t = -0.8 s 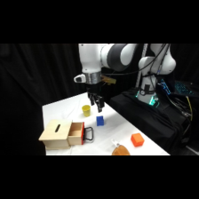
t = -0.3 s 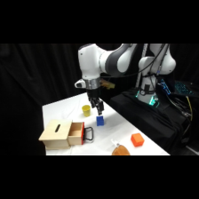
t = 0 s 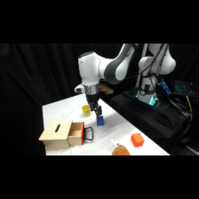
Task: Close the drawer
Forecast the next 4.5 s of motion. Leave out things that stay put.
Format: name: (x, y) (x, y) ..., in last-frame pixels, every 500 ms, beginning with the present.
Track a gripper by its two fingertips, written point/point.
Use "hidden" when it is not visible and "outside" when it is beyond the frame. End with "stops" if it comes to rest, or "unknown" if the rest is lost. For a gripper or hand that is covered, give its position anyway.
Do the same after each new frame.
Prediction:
wooden drawer with red front and black handle: (76, 133) (76, 133) (76, 133) (76, 133) (75, 134) (71, 134) (65, 135) (60, 136) stops
wooden box with slot: (56, 134) (56, 134) (56, 134) (56, 134) (55, 134) (53, 135) stops
gripper: (92, 110)/(98, 118) (91, 115)/(96, 123) (90, 120)/(95, 129) (88, 124)/(92, 133) (85, 125)/(89, 135) (82, 126)/(85, 137) (77, 127)/(79, 138) (71, 128)/(72, 140) (69, 129)/(68, 141) (80, 124)/(83, 136)

